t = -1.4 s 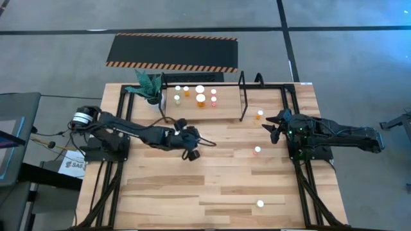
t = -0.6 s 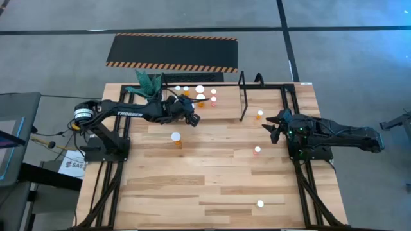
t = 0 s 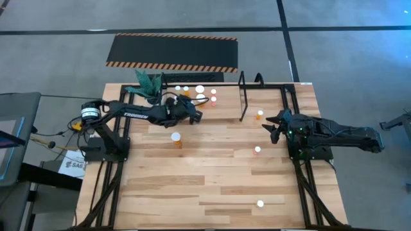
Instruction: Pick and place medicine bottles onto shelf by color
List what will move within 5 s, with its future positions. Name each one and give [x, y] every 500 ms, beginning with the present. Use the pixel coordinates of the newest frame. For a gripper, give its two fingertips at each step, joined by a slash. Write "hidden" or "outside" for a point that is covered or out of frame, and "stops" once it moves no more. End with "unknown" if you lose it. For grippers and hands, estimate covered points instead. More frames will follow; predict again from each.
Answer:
robot's left gripper: [189, 103]/[193, 105] [188, 101]/[191, 103] [185, 101]/[189, 102] [185, 100]/[188, 101] [185, 100]/[189, 101] [185, 100]/[188, 101] [185, 98]/[190, 100] [185, 96]/[191, 97] [198, 105]/[202, 109] [203, 115]/[205, 121] [203, 116]/[205, 121]

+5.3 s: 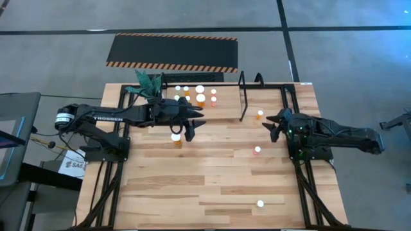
robot's right gripper: [262, 124]/[266, 118] [262, 114]/[268, 111] [260, 113]/[262, 111] [251, 127]/[253, 123] [256, 139]/[261, 135] [256, 143]/[262, 139] [255, 147]/[261, 142] [253, 148]/[259, 143] [254, 153]/[259, 147] [255, 152]/[259, 148] [249, 150]/[252, 145]

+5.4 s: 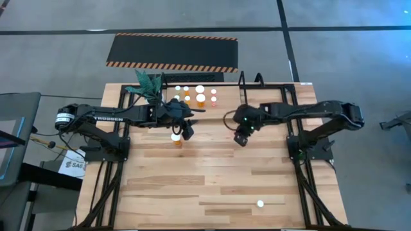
robot's left gripper: [194, 115]/[197, 120] [191, 117]/[194, 122] [185, 119]/[189, 124] [186, 120]/[189, 125] [186, 121]/[189, 125] [186, 123]/[189, 128] [186, 123]/[189, 128] [186, 123]/[189, 128] [193, 120]/[196, 125] [192, 121]/[195, 126] [190, 123]/[193, 128]
robot's right gripper: [234, 135]/[236, 131] [222, 124]/[224, 119] [215, 117]/[216, 112] [214, 113]/[215, 108] [215, 113]/[215, 108] [214, 114]/[214, 109] [218, 117]/[217, 111] [223, 117]/[223, 112] [234, 125]/[234, 120] [238, 132]/[239, 126] [242, 140]/[243, 135]

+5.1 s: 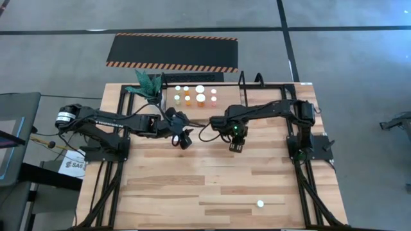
robot's right gripper: [243, 143]/[244, 138] [240, 144]/[242, 139] [238, 143]/[239, 138] [244, 144]/[245, 139] [243, 144]/[244, 139] [244, 145]/[245, 137] [248, 143]/[251, 134] [244, 143]/[245, 134] [240, 142]/[239, 133] [238, 145]/[237, 137] [237, 144]/[236, 138]

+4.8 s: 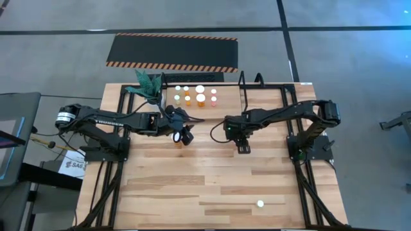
robot's right gripper: [237, 145]/[236, 137] [236, 143]/[236, 138] [223, 127]/[223, 122] [216, 116]/[217, 110] [213, 114]/[215, 109] [213, 114]/[214, 108] [213, 114]/[214, 108] [214, 114]/[215, 106] [234, 113]/[236, 103] [257, 114]/[260, 105] [257, 118]/[260, 109]

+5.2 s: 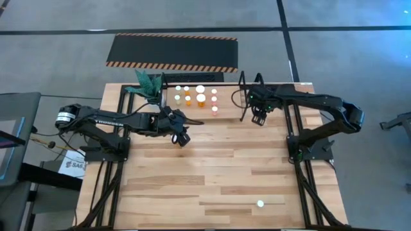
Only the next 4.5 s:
small orange medicine bottle: hidden hidden [265, 117] [270, 118] [270, 118] [270, 118] [271, 118] [272, 119] [272, 118] [277, 105]
robot's right gripper: [257, 114]/[261, 106] [259, 111]/[265, 106] [258, 112]/[265, 107] [263, 120]/[268, 113] [263, 123]/[266, 115] [264, 121]/[267, 114] [264, 122]/[267, 116] [264, 122]/[266, 118] [263, 120]/[265, 116] [271, 109]/[274, 104]

